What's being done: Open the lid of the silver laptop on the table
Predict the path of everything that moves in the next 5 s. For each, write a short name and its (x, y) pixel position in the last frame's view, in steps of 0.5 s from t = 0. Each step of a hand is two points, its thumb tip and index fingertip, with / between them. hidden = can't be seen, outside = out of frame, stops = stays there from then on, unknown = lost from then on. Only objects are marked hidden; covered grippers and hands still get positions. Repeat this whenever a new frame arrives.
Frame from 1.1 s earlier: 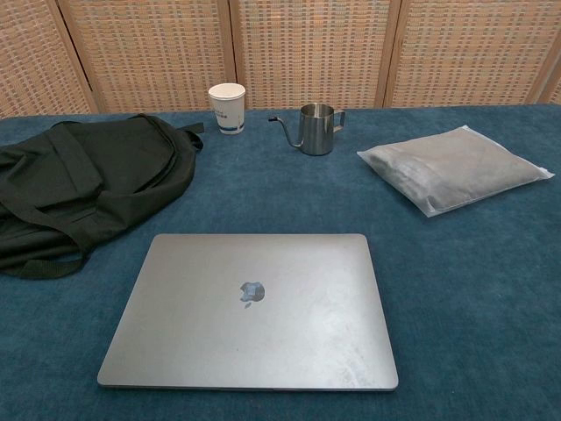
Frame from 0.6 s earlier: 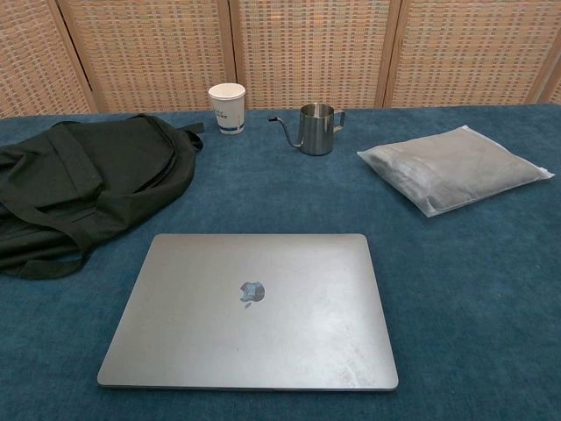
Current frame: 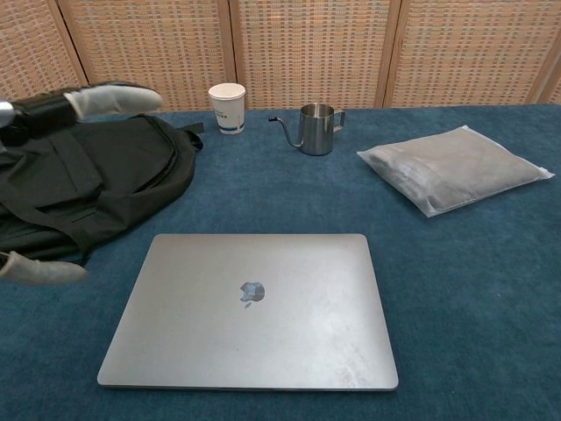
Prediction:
silver laptop: (252, 312) (252, 312) (252, 312) (252, 312) (253, 312) (256, 307) (262, 293) (261, 264) (253, 255) (253, 243) (252, 236)
left robot hand: (86, 274)/(161, 102) (187, 405)/(299, 270) (232, 413)/(336, 301) (243, 402)/(340, 294) (251, 398)/(342, 293) (267, 386)/(348, 291) (272, 347)/(346, 264) (267, 256)/(327, 171) (245, 207)/(294, 125) (236, 181)/(281, 99) (226, 164)/(269, 83)
right robot hand: outside outside outside outside outside outside outside outside outside (525, 242)/(451, 241) (469, 262)/(397, 265)

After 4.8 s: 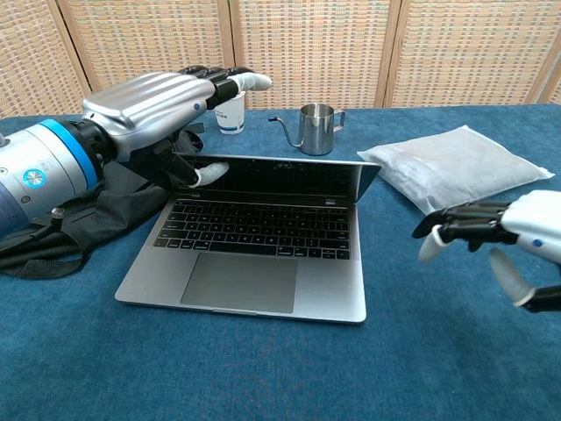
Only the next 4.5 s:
silver laptop: (252, 237) (252, 235) (251, 230) (251, 222) (251, 208) (251, 196) stops
left robot hand: (228, 165)/(271, 83) (224, 163)/(266, 83) (213, 158)/(256, 81) (204, 141)/(246, 62) (190, 110)/(224, 35) (173, 87)/(198, 19) (161, 81)/(181, 19) (148, 55)/(172, 9) outside outside
right robot hand: (494, 251)/(422, 259) (420, 284)/(349, 278) (387, 304)/(319, 293) (381, 316)/(316, 305) (380, 322)/(314, 312) (379, 326)/(313, 316) (380, 327)/(313, 317) (383, 295)/(315, 279) (488, 225)/(440, 146) outside

